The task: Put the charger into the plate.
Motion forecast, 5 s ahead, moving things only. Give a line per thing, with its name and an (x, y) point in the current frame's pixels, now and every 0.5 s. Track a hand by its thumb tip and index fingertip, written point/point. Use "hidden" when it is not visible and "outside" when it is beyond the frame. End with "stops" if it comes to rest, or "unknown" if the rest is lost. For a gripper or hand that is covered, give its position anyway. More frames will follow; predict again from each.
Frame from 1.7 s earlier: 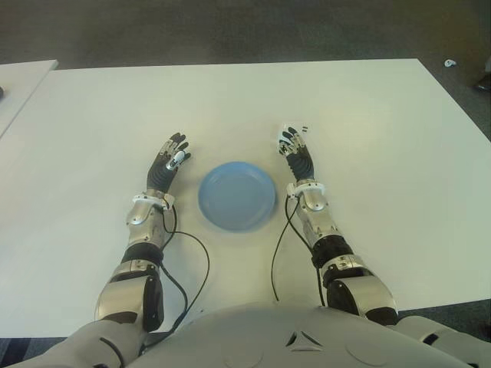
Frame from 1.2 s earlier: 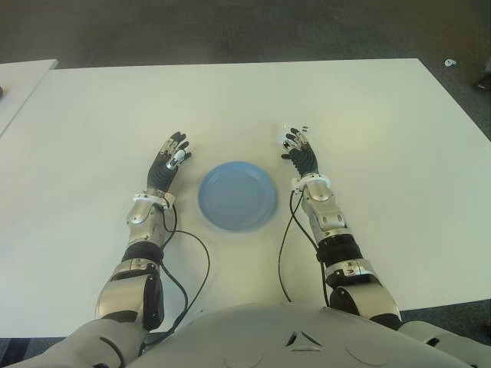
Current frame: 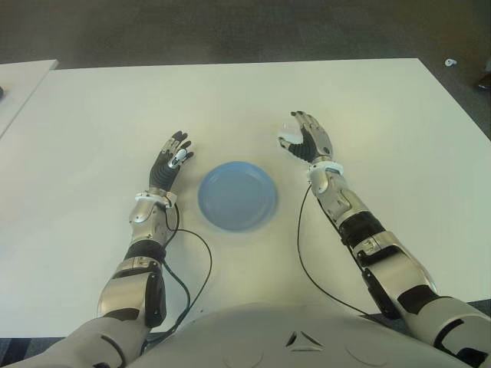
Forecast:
white charger: (291, 134) (290, 135) (289, 135) (288, 136) (288, 136) (287, 136) (288, 140) (294, 154) (299, 163) stops
right robot hand: (279, 139)/(292, 113) (277, 146)/(289, 118) (275, 153)/(286, 123) (273, 160)/(283, 127) (273, 158)/(282, 127) (276, 154)/(282, 128) (288, 160)/(287, 137) (299, 181)/(292, 158) (306, 197)/(296, 171) (312, 202)/(301, 174) (313, 203)/(302, 175)

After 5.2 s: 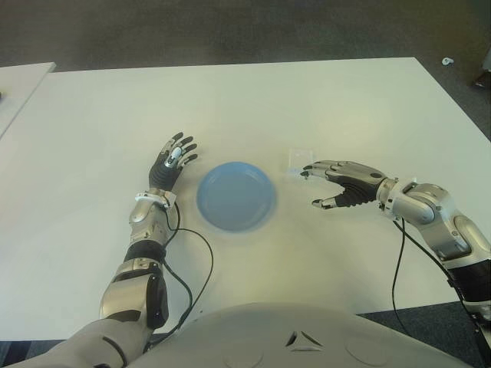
right robot hand: (312, 203)/(301, 174) (307, 183)/(304, 148) (300, 170)/(303, 134) (295, 170)/(299, 138) (294, 172)/(297, 142) (294, 174)/(297, 146) (297, 174)/(299, 146) (300, 172)/(301, 144) (300, 173)/(302, 144) (298, 173)/(298, 144) (298, 179)/(297, 148)

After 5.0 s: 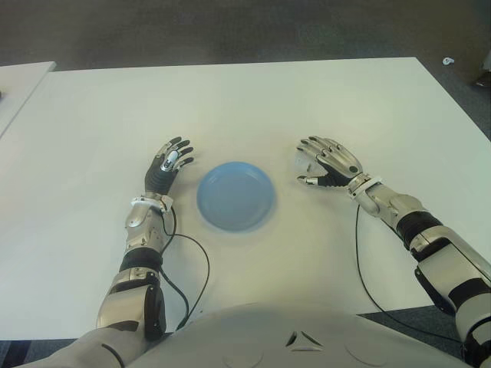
right robot hand: (298, 179)/(297, 148) (296, 172)/(298, 140) (294, 166)/(297, 134) (293, 161)/(298, 131) (294, 158)/(302, 132) (296, 161)/(305, 137) (297, 162)/(308, 140) (297, 163)/(308, 139) (297, 166)/(307, 140) (297, 170)/(306, 141) (300, 173)/(307, 142)

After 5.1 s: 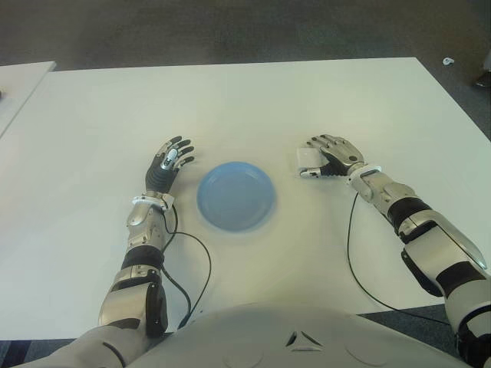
white charger: (309, 161) (308, 166) (309, 166) (309, 166) (308, 167) (311, 168) (311, 168) (311, 168) (314, 162) (318, 152) (312, 132)
right robot hand: (301, 174)/(308, 143) (303, 179)/(305, 147) (303, 179)/(305, 148) (302, 179)/(305, 149) (302, 182)/(299, 152) (306, 185)/(306, 153) (306, 185)/(306, 154) (306, 185)/(305, 155) (308, 179)/(308, 148) (311, 169)/(313, 136) (304, 153)/(307, 115)

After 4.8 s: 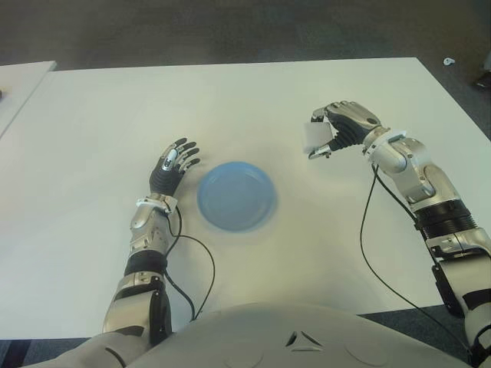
white charger: (318, 138) (305, 124) (271, 137) (248, 155) (234, 161) (235, 166) (240, 176) (247, 185) stops
right robot hand: (309, 157)/(312, 121) (296, 146)/(300, 106) (264, 159)/(266, 120) (242, 174)/(244, 138) (229, 180)/(229, 144) (231, 185)/(229, 150) (232, 187)/(226, 150) (232, 181)/(223, 142) (234, 167)/(229, 133) (248, 139)/(250, 106) (266, 139)/(273, 114)

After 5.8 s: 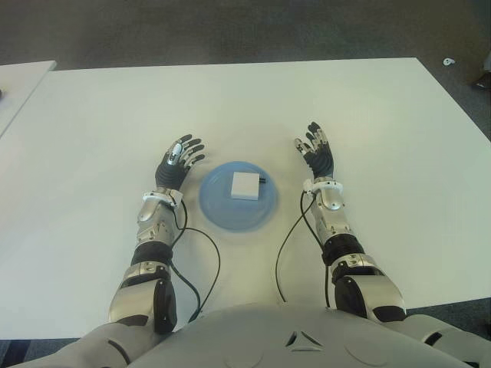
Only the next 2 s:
right robot hand: (296, 140)/(309, 127) (297, 144)/(308, 130) (293, 144)/(303, 130) stops

